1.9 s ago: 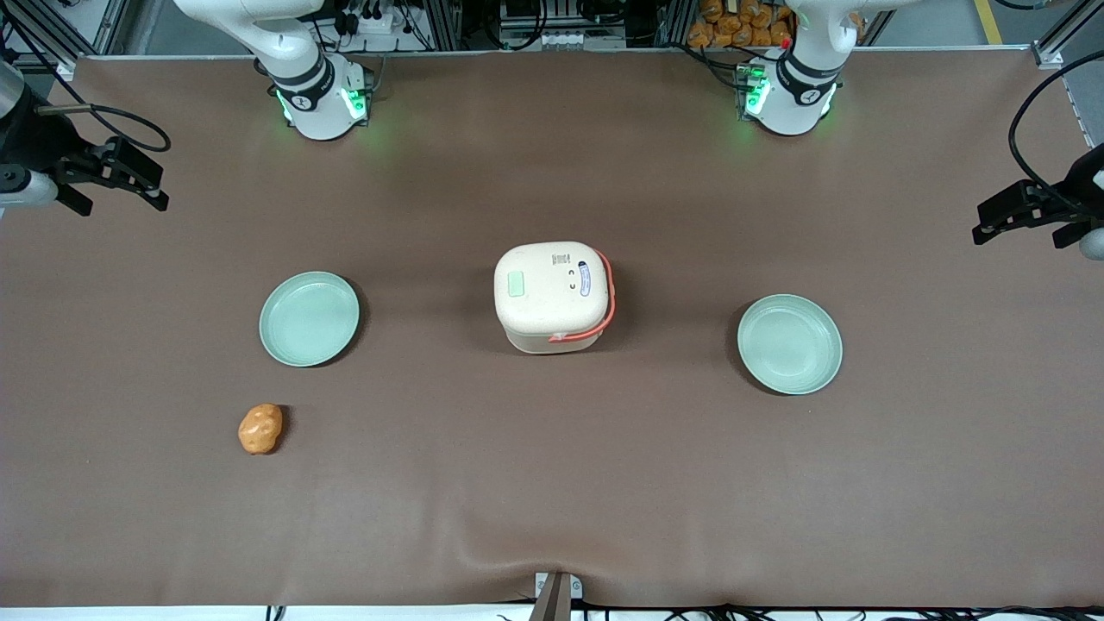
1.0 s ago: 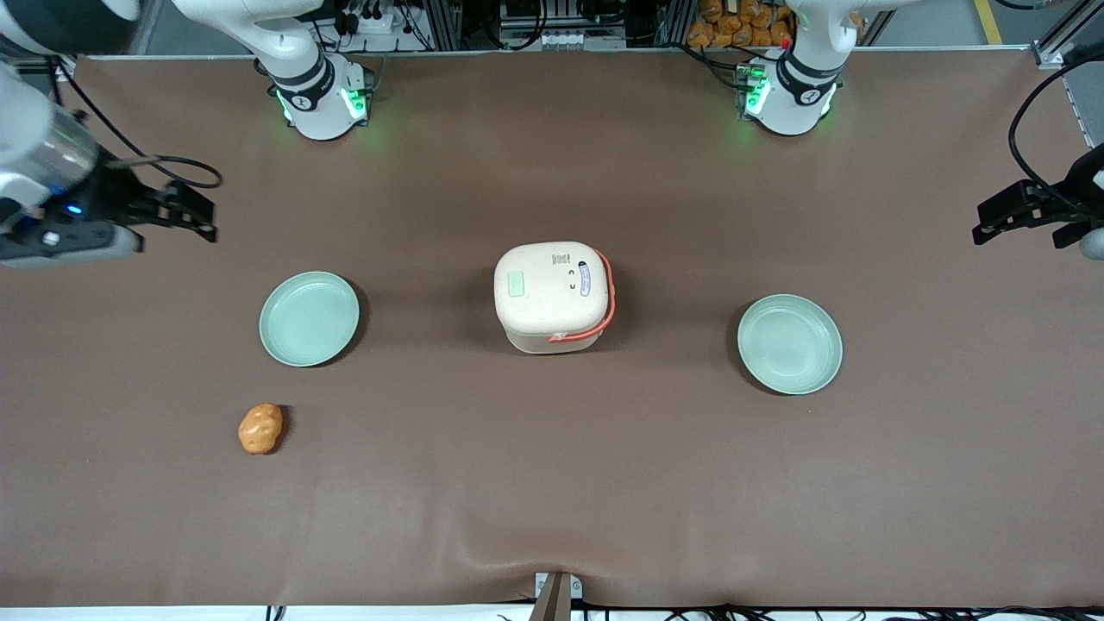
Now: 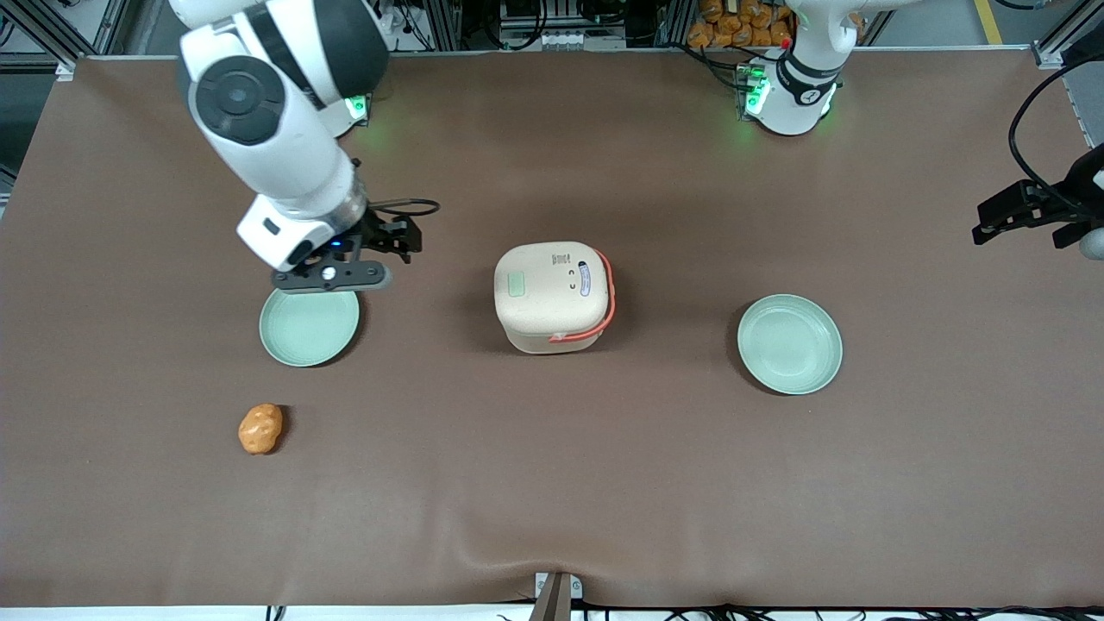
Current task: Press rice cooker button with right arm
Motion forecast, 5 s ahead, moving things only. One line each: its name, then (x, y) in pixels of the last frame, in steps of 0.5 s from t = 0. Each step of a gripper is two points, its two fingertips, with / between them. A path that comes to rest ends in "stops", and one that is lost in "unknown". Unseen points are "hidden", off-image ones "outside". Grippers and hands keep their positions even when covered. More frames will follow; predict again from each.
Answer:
gripper: (346, 261)/(407, 257) (431, 267)/(444, 267) (475, 282)/(476, 282) (507, 289)/(507, 289) (518, 282)/(519, 282) stops

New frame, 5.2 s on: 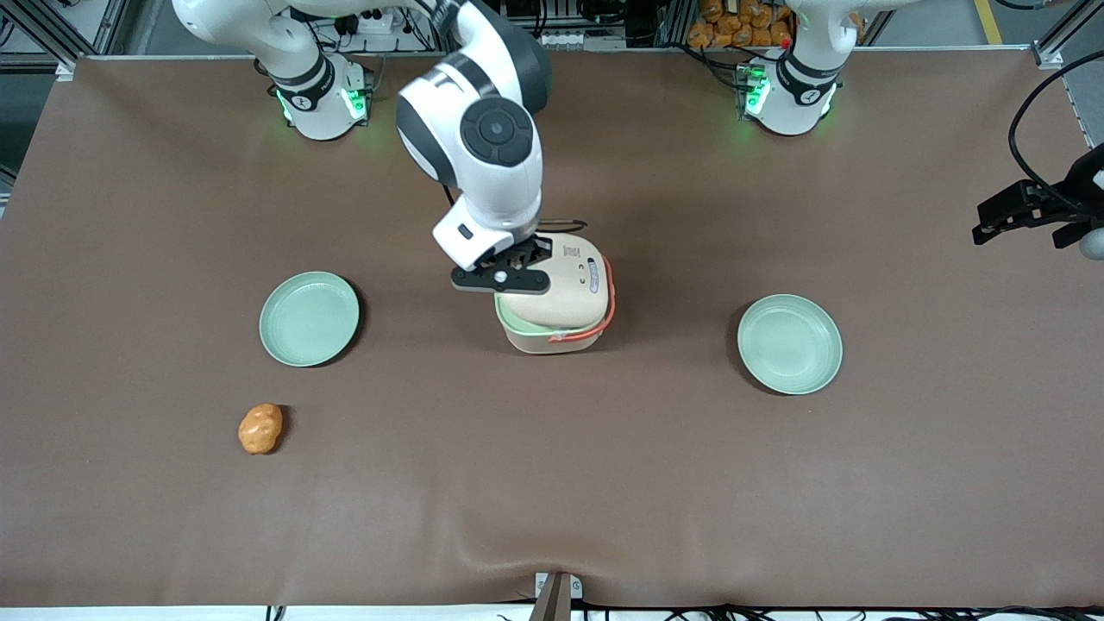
gripper: (510, 268)/(510, 268) (457, 256)/(471, 257) (343, 246)/(383, 243) (210, 230)/(283, 224) (142, 223)/(215, 223) (129, 230)/(198, 227) (124, 225)/(192, 222) (125, 223)/(194, 221) (127, 222)/(196, 220) (131, 222)/(200, 219) (120, 220)/(191, 217)

